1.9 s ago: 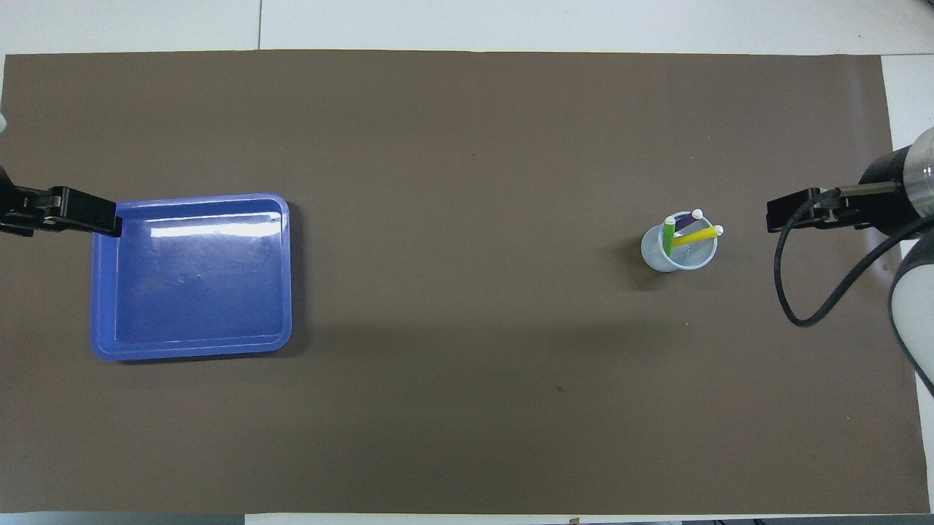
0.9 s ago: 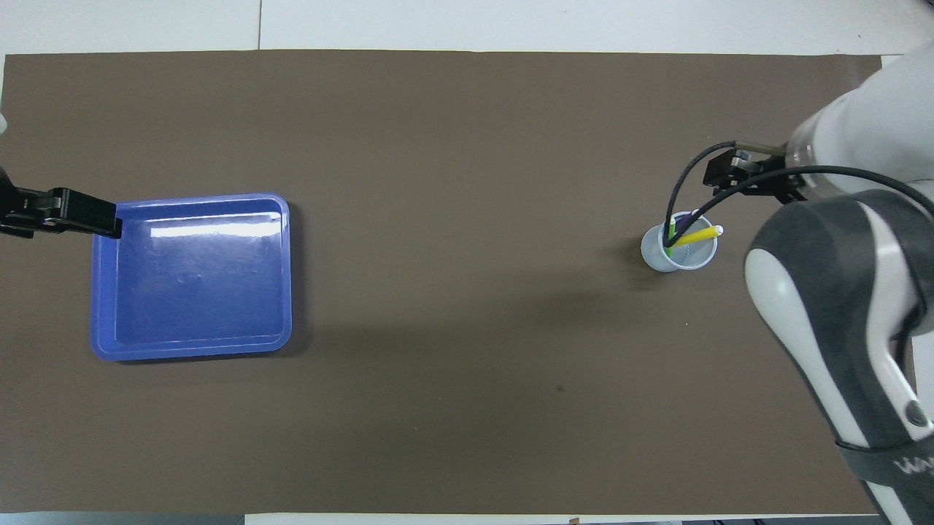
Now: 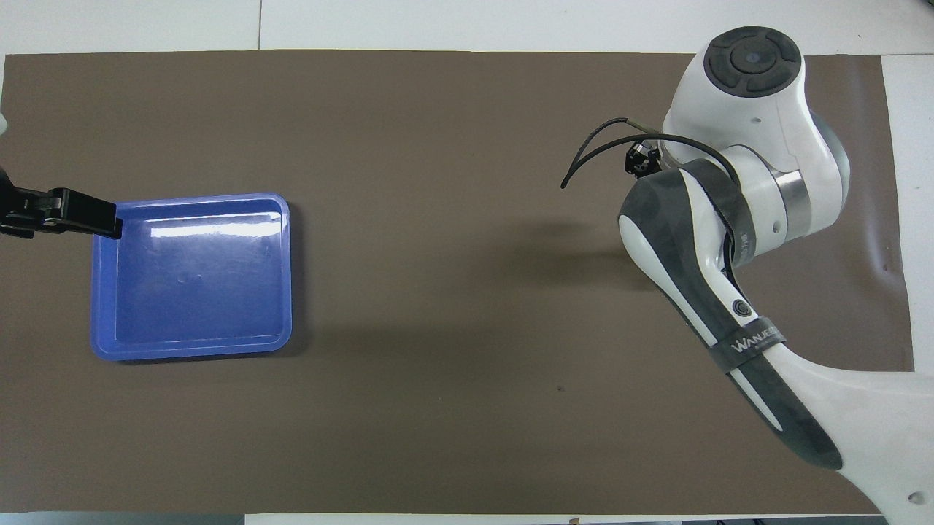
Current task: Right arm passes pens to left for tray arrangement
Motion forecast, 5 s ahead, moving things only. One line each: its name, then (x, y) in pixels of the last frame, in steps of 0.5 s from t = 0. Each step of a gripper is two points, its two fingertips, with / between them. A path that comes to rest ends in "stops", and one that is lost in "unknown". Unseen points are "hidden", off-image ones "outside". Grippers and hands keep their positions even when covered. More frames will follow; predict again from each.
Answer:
green pen: hidden hidden hidden hidden hidden hidden (654, 246) (574, 231) (505, 231) (446, 237) (388, 243)
robot's left gripper: (112, 228)/(29, 229) (114, 231)/(32, 231) (125, 243)/(44, 243) (208, 281)/(137, 278) (296, 256)/(237, 277) (298, 261)/(239, 284) (298, 262)/(240, 285) (309, 253)/(259, 290) (310, 211)/(296, 287) (319, 183)/(336, 263) (345, 185)/(367, 256)
robot's right gripper: (686, 212)/(645, 187) (682, 227)/(651, 206) (680, 234)/(651, 215) (683, 234)/(655, 214) (676, 226)/(667, 220) (689, 220)/(680, 213) (704, 228)/(693, 218) (612, 224)/(605, 211) (483, 213)/(481, 198) (422, 233)/(420, 217) (411, 242)/(409, 226)

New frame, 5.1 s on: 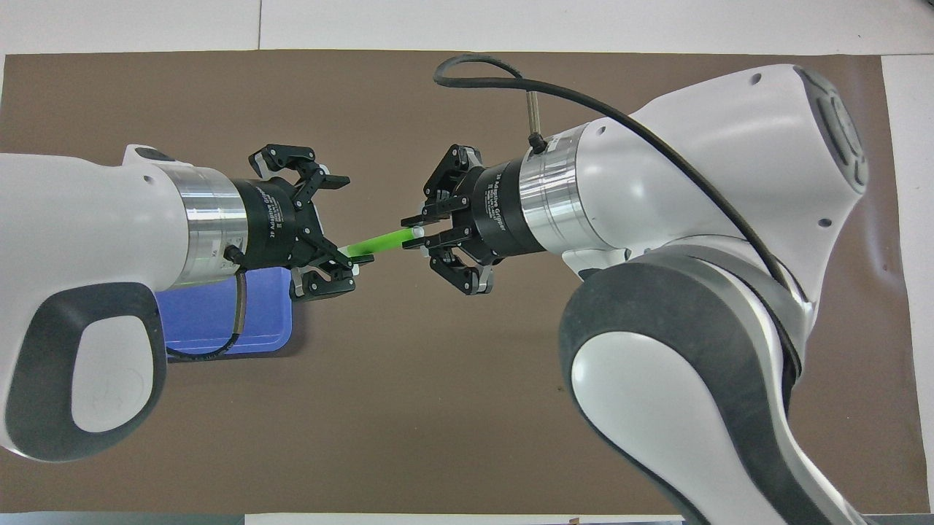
green pen: (379, 244) (379, 243) (379, 241) (378, 238) (378, 232) (358, 226) (313, 236) (256, 258) (229, 264) stops
robot's left gripper: (350, 188)/(371, 258) (359, 197)/(375, 252) (361, 206)/(374, 250) (371, 227)/(375, 242) (371, 227)/(375, 242) (358, 217)/(362, 232) (304, 219)/(301, 234) (238, 241)/(228, 249) (218, 242)/(207, 243) (238, 255)/(228, 256) (240, 264)/(231, 266)
robot's right gripper: (411, 242)/(409, 226) (410, 242)/(409, 226) (410, 241)/(409, 225) (410, 233)/(409, 217) (411, 237)/(410, 215) (477, 272)/(463, 193) (623, 264)/(576, 209) (730, 229)/(668, 211) (724, 205)/(672, 202) (730, 210)/(687, 211) (712, 210)/(686, 211)

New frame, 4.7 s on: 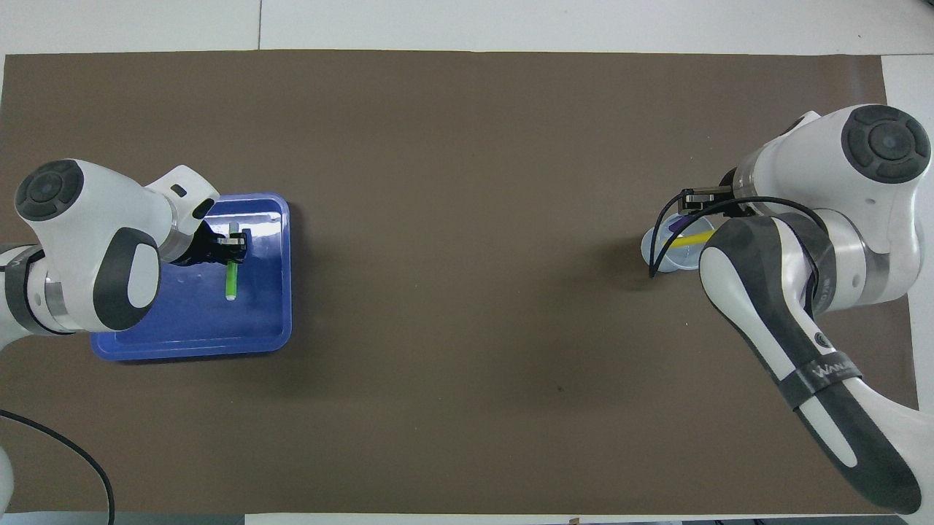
purple pen: (677, 227) (677, 227) (688, 222) (651, 216) (542, 218) (433, 221) (342, 234) (318, 243) stops
robot's left gripper: (239, 258)/(229, 259) (241, 266)/(231, 268) (256, 262)/(210, 270) (255, 259)/(205, 268) (238, 243)/(183, 254) (246, 198)/(199, 242) (258, 169)/(244, 245) (280, 173)/(283, 254) (313, 207)/(316, 279) (314, 208)/(318, 271) (308, 210)/(312, 268)
robot's right gripper: (721, 209)/(686, 210) (699, 209)/(683, 210) (698, 204)/(687, 204) (722, 204)/(710, 204) (609, 204)/(599, 197) (468, 214)/(462, 201) (376, 233)/(372, 218) (356, 242)/(352, 227) stops

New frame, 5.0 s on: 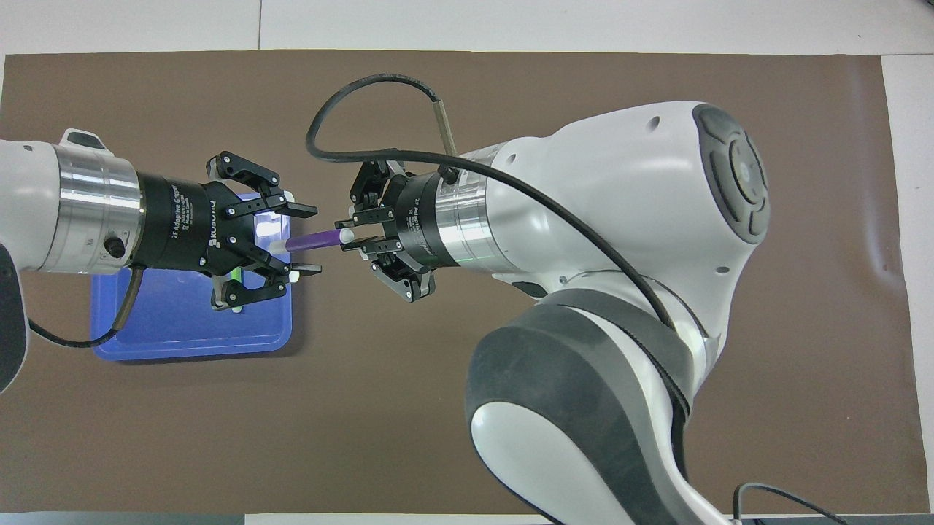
purple pen: (312, 241) (312, 241) (312, 241) (303, 239) (254, 265) (199, 295) (176, 286) (176, 280) (187, 279) stops
robot's left gripper: (308, 210)/(312, 267) (314, 234)/(315, 250) (313, 235)/(314, 251) (305, 230)/(306, 246) (259, 254)/(257, 269) (199, 279)/(192, 288) (173, 278)/(162, 282) (185, 273)/(175, 274) (192, 277)/(182, 279) (204, 273)/(167, 280) (207, 270)/(157, 279)
robot's right gripper: (350, 241)/(346, 226) (350, 240)/(346, 224) (350, 242)/(345, 223) (412, 253)/(387, 175) (553, 228)/(528, 157) (671, 235)/(651, 170) (727, 243)/(685, 200) (764, 233)/(713, 215) (747, 238)/(702, 232) (735, 229)/(697, 226) (724, 231)/(692, 229)

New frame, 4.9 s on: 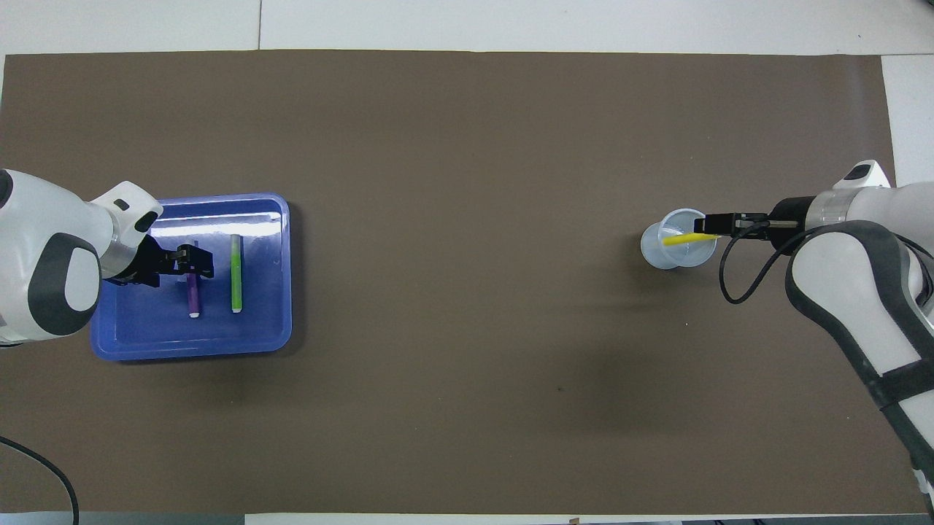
yellow pen: (689, 238) (688, 238) (685, 234) (681, 230) (677, 229) (667, 232) (614, 236) (480, 238) (374, 240) (330, 254) (327, 254)
translucent plastic cup: (679, 241) (679, 241) (678, 240) (675, 239) (670, 238) (662, 238) (658, 238) hidden hidden hidden hidden
robot's left gripper: (208, 270)/(157, 279) (199, 265)/(148, 274) (186, 240)/(130, 256) (207, 225)/(155, 260) (213, 225)/(165, 269) (215, 223)/(167, 270) (215, 223)/(168, 270) (228, 209)/(192, 272) (259, 177)/(252, 260) (314, 193)/(327, 275) (323, 218)/(336, 292)
robot's right gripper: (725, 231)/(693, 228) (719, 235)/(688, 233) (706, 235)/(694, 234) (696, 229)/(688, 228) (693, 227)/(685, 226) (716, 230)/(706, 228) (619, 230)/(609, 224) (486, 232)/(478, 221) (399, 239)/(392, 225) (364, 258)/(356, 244) (363, 255)/(355, 241)

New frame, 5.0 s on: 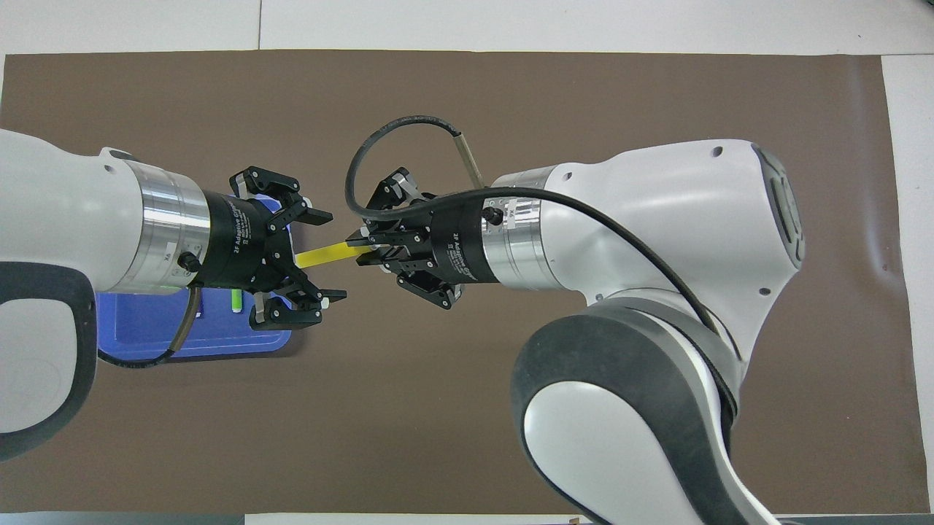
yellow pen: (327, 254) (327, 254) (327, 256) (327, 257) (294, 259) (244, 262) (176, 280) (142, 284) (137, 281) (141, 281) (157, 281)
robot's left gripper: (323, 218)/(337, 292) (329, 234)/(338, 280) (327, 244)/(332, 269) (327, 250)/(330, 266) (325, 249)/(328, 265) (261, 245)/(261, 260) (171, 268)/(165, 280) (141, 281)/(132, 286) (140, 280)/(130, 282) (147, 281)/(137, 283) (154, 280)/(132, 284)
robot's right gripper: (363, 254)/(355, 241) (363, 254)/(355, 240) (363, 255)/(355, 241) (362, 256)/(354, 243) (403, 260)/(373, 215) (563, 241)/(509, 197) (723, 208)/(663, 186) (821, 193)/(751, 182) (888, 202)/(808, 192) (909, 224)/(825, 216) (909, 229)/(826, 222)

